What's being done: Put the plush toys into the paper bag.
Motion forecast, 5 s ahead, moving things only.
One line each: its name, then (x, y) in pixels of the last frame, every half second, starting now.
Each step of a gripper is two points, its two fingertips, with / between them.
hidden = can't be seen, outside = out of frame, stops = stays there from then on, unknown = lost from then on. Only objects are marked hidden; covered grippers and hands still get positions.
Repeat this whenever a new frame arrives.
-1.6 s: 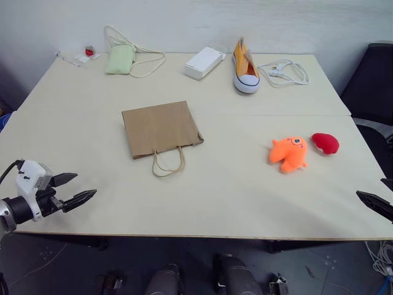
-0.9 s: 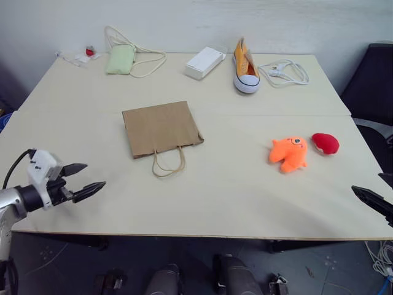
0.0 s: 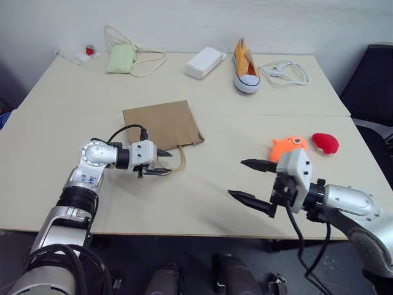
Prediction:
brown paper bag: (162, 130) (169, 137) (175, 143) (184, 150) (187, 152) (188, 151) (190, 151) (189, 153) (188, 153) (180, 153) (177, 147)
orange plush monster: (289, 153) (289, 153) (289, 153) (289, 153) (289, 153) (289, 153) (289, 153) (287, 152) (268, 149) (214, 152) (196, 149)
left gripper: (173, 155)/(173, 171) (188, 144)/(188, 154) (203, 132)/(204, 138) (216, 121)/(218, 124) (216, 100)/(217, 103) (211, 98)/(212, 101) (211, 110)/(212, 113) (212, 114)/(213, 117) (211, 114)/(212, 117) (212, 117)/(213, 120) (219, 118)/(221, 121)
right gripper: (240, 162)/(227, 191) (235, 159)/(224, 180) (230, 155)/(222, 168) (210, 154)/(207, 158) (194, 163)/(192, 166) (215, 161)/(213, 164) (278, 153)/(275, 157) (284, 147)/(282, 150) (267, 147)/(265, 150) (211, 149)/(210, 152) (191, 143)/(189, 147)

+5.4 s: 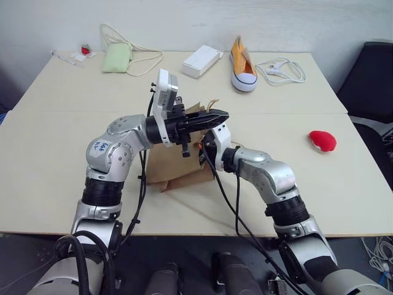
brown paper bag: (180, 150) (185, 155) (179, 159) (175, 159) (174, 158) (175, 157) (171, 160) (168, 163) (173, 158) (178, 157) (176, 157)
orange plush monster: (192, 148) (200, 156) (194, 160) (191, 159) (191, 158) (192, 156) (188, 156) (184, 157) (189, 157) stops
red plush toy: (325, 143) (325, 143) (325, 143) (310, 142) (291, 145) (255, 147) hidden hidden (182, 165) stops
left gripper: (228, 113)/(230, 116) (206, 115)/(208, 118) (200, 112)/(202, 115) (200, 111)/(201, 114) (200, 109)/(201, 113) (203, 109)/(205, 112) (207, 108)/(208, 112) (210, 108)/(211, 111) (209, 108)/(210, 111) (204, 111)/(205, 114) (204, 111)/(205, 114)
right gripper: (186, 141)/(183, 149) (240, 146)/(223, 159) (313, 137)/(298, 150) (311, 136)/(302, 145) (289, 140)/(285, 146) (246, 145)/(245, 148) (213, 151)/(212, 156) (180, 158)/(179, 163) (183, 159)/(174, 167) (238, 161)/(223, 169) (234, 172)/(227, 176)

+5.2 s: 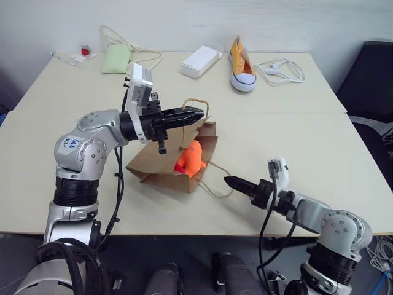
brown paper bag: (175, 157) (187, 154) (204, 147) (223, 137) (219, 132) (220, 132) (220, 132) (218, 131) (216, 129) (230, 145) (244, 161)
orange plush monster: (190, 159) (201, 154) (215, 144) (226, 131) (224, 132) (225, 133) (225, 133) (222, 131) (219, 127) hidden hidden
red plush toy: (179, 167) (191, 163) hidden hidden (219, 143) (219, 143) (219, 143) hidden hidden hidden hidden
left gripper: (204, 111)/(205, 114) (204, 110)/(205, 113) (208, 104)/(209, 107) (214, 92)/(216, 95) (213, 85)/(217, 93) (187, 103)/(197, 120) (181, 125)/(194, 148) (199, 135)/(210, 160) (210, 127)/(219, 154) (216, 141)/(222, 157) (221, 156)/(225, 162)
right gripper: (226, 176)/(223, 179) (240, 160)/(238, 162) (251, 138)/(249, 140) (254, 113)/(252, 116) (259, 103)/(252, 109) (269, 123)/(254, 135) (256, 144)/(247, 153) (226, 152)/(224, 154) (216, 149)/(213, 152) (260, 162)/(252, 172) (307, 176)/(295, 195)

